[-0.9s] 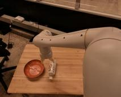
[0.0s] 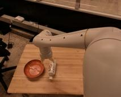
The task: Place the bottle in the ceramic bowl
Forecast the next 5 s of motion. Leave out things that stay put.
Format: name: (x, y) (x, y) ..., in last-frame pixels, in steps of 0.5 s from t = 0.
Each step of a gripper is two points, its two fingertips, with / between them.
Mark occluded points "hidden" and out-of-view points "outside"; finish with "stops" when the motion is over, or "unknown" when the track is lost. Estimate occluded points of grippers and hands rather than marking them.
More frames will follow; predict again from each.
robot's right gripper: (42, 64)/(54, 63) (42, 64)/(54, 63) (42, 64)/(54, 63) (42, 64)/(54, 63) (43, 64)/(54, 62) (45, 64)/(56, 61) (46, 65)/(57, 63) (48, 65)/(58, 64) (48, 66)/(58, 65) (49, 67)/(59, 66) (49, 68)/(58, 67)

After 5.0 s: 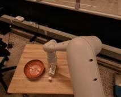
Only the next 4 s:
white plastic bottle: (52, 70) (52, 70) (53, 70) (46, 69) (40, 67) (35, 67) (34, 67) (33, 67) (33, 67)
robot's right gripper: (49, 68)/(58, 67) (50, 69)/(56, 68) (53, 67)/(54, 67) (50, 62)/(51, 62) (39, 63)/(40, 63) (31, 65)/(38, 62) (28, 65)/(40, 60) stops

